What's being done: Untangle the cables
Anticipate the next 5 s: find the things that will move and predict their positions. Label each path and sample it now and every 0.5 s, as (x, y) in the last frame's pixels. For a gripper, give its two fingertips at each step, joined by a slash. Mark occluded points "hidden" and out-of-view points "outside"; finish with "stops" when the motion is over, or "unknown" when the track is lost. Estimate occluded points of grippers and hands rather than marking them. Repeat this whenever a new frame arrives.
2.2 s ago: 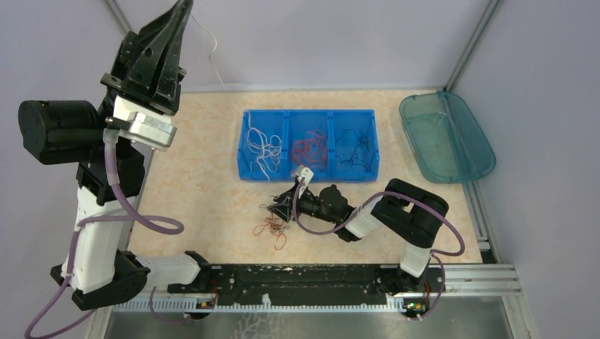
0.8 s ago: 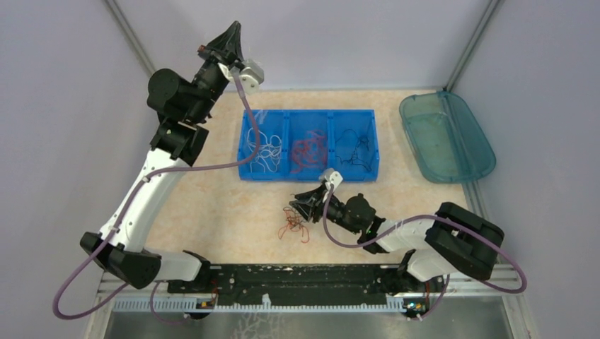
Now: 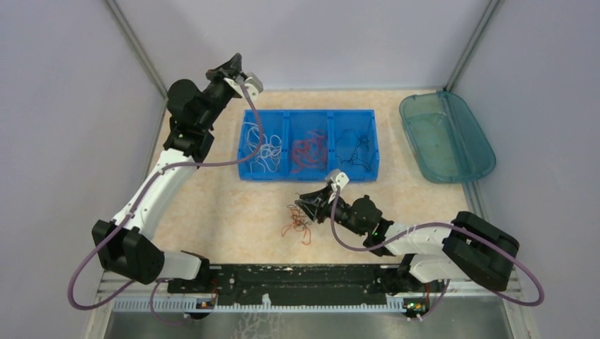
white cable: (255, 136) (259, 140) (263, 145) stops
orange cable: (297, 225) (298, 225) (299, 225) (300, 225) (290, 228) (284, 231) (288, 227) (291, 220) (293, 206) (293, 187) (279, 202)
black cable: (298, 215) (299, 215) (300, 215) (301, 215) (291, 218) (285, 220) (286, 213) (286, 201) (285, 177) (284, 149) (285, 168)
robot's left gripper: (239, 55)/(239, 55) (247, 69)/(247, 69) (259, 112)/(261, 115) (265, 117)/(274, 141) (284, 177)/(278, 203) (286, 193)/(285, 197) (286, 194)/(286, 194) (288, 175)/(288, 175) (285, 147)/(285, 147) (272, 120)/(272, 120) (276, 148)/(276, 148)
robot's right gripper: (295, 200)/(299, 196) (297, 200)/(300, 196) (298, 200)/(302, 196) (298, 200)/(301, 196) (284, 201)/(287, 196) (276, 205)/(279, 200) (281, 207)/(290, 191) (279, 196)/(289, 176) (278, 198)/(283, 191) (289, 208)/(297, 200) (293, 195)/(304, 177)

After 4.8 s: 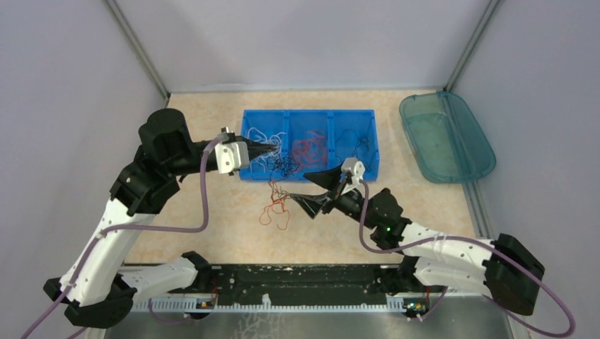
orange cable: (276, 204) (286, 198) (286, 199) (263, 174) (258, 175) (277, 200) (277, 187) (281, 182) (283, 199) (278, 207) (274, 202)
black cable: (284, 167) (286, 169) (281, 163) (252, 123) (248, 139) (257, 149) (260, 146) (265, 149) (283, 199) (282, 207) (285, 211)
robot's left gripper: (276, 148)/(276, 148) (274, 143)/(274, 143) (270, 136)/(270, 136) (237, 94)/(237, 94) (237, 109)/(237, 109) (243, 117)/(243, 117) (246, 117)/(246, 117) (245, 115)/(245, 115) (251, 165)/(257, 195) (255, 190)/(253, 221) (265, 214)/(262, 225)
robot's right gripper: (291, 193)/(303, 174) (286, 205)/(295, 190) (291, 201)/(293, 198) (310, 200)/(310, 200) (279, 197)/(292, 179) (265, 191)/(270, 177) (265, 203)/(270, 180) (274, 180)/(275, 179) (279, 200)/(279, 200) (268, 206)/(268, 206) (261, 197)/(261, 197)

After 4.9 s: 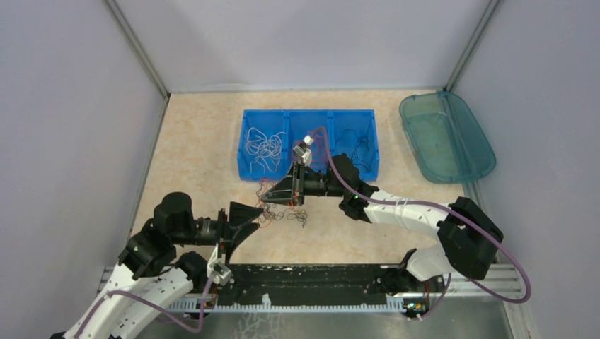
orange cable: (275, 202) (272, 199) (270, 201) (269, 199) (271, 187) (268, 171) (261, 156) (253, 143) (251, 140) (249, 143) (239, 143)
black cable: (285, 211) (287, 210) (284, 221) (281, 229) (282, 224) (277, 216) (274, 214) (272, 213) (279, 206) (281, 201) (253, 207)
robot's left gripper: (264, 212)/(260, 226) (271, 213)/(270, 216) (270, 205)/(270, 205) (272, 189)/(272, 189) (277, 173)/(277, 173) (277, 149)/(277, 149) (265, 123)/(265, 123) (248, 83)/(248, 83) (246, 87)/(246, 87) (245, 92)/(245, 92) (244, 95)/(244, 95)
robot's right gripper: (262, 197)/(262, 198) (261, 197)/(261, 197) (264, 187)/(273, 193) (291, 201)/(302, 179) (263, 199)/(267, 173) (251, 196)/(253, 188) (259, 206)/(259, 205) (267, 214)/(269, 209) (265, 214)/(272, 191) (287, 206)/(291, 180) (291, 206)/(295, 185)

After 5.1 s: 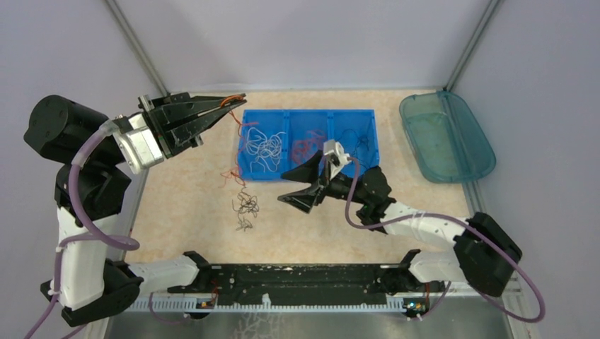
orange cable: (236, 143) (250, 150) (256, 149) (253, 145) (229, 127) (207, 98) (253, 114) (283, 115) (300, 111) (315, 110) (311, 124)
black cable: (246, 209) (274, 214) (290, 223) (293, 226) (294, 225) (298, 228) (304, 236) (320, 243) stops
robot's left gripper: (245, 97)/(245, 97) (245, 99)/(245, 99) (243, 101)/(243, 101) (236, 85)/(236, 85) (206, 34)/(206, 34) (181, 23)/(181, 23) (253, 52)/(253, 52) (302, 69)/(302, 69) (323, 57)/(323, 57) (322, 39)/(322, 39) (324, 57)/(324, 57)
robot's right gripper: (278, 196)/(281, 176) (258, 199)/(258, 195) (271, 203)/(271, 202) (275, 205)/(275, 205) (281, 207)/(281, 206) (286, 209)/(286, 208) (295, 213)/(310, 193) (321, 186)/(343, 173) (325, 184)/(349, 173) (328, 182)/(351, 173) (332, 179)/(355, 171)

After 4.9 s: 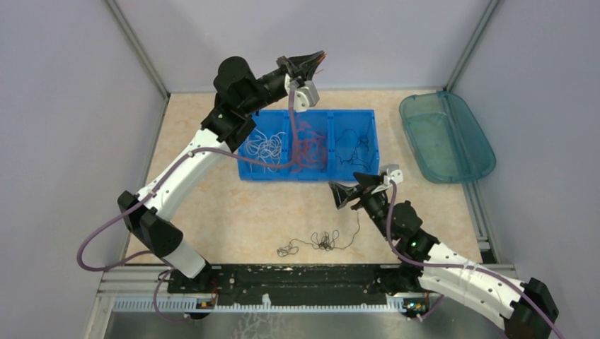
orange cable: (310, 121) (312, 133) (308, 148) stops
black cable: (320, 243) (320, 243) (320, 243) (320, 243) (320, 243) (320, 243) (316, 240) (299, 227) (283, 210) (278, 198) (276, 191)
robot's left gripper: (324, 53)/(324, 53) (319, 77)/(319, 77) (310, 123)/(310, 123) (302, 127)/(311, 148) (296, 95)/(307, 121) (292, 94)/(303, 123) (289, 93)/(300, 123) (286, 144)/(293, 173) (287, 160)/(292, 187) (291, 174)/(292, 175) (290, 166)/(290, 166)
robot's right gripper: (331, 180)/(354, 172) (333, 178)/(356, 171) (333, 177)/(357, 170) (332, 173)/(357, 168) (340, 209)/(362, 213) (351, 229)/(363, 233) (349, 232)/(352, 233) (315, 177)/(316, 177) (289, 156)/(289, 156) (277, 155)/(277, 155) (293, 189)/(303, 167)

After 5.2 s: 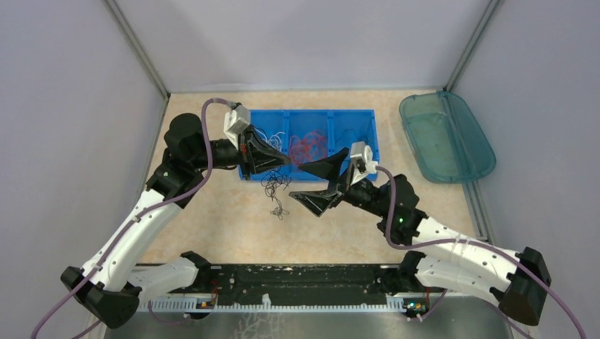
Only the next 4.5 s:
black cable: (276, 190) (273, 193) (272, 187) (272, 178) (271, 176) (268, 156) (269, 167) (268, 181) (268, 194) (268, 185)
robot's left gripper: (291, 161)/(291, 161) (291, 161)/(291, 161) (293, 141)/(293, 141) (291, 125)/(291, 125) (285, 99)/(285, 99) (266, 60)/(266, 60) (275, 91)/(275, 91) (276, 96)/(276, 96) stops
robot's right gripper: (290, 191)/(298, 166) (263, 171)/(268, 154) (255, 169)/(256, 160) (260, 180)/(261, 175) (259, 193)/(260, 190) (264, 217)/(268, 208) (279, 205)/(288, 172) (282, 206)/(291, 173) (258, 160)/(268, 132) (249, 173)/(254, 150)

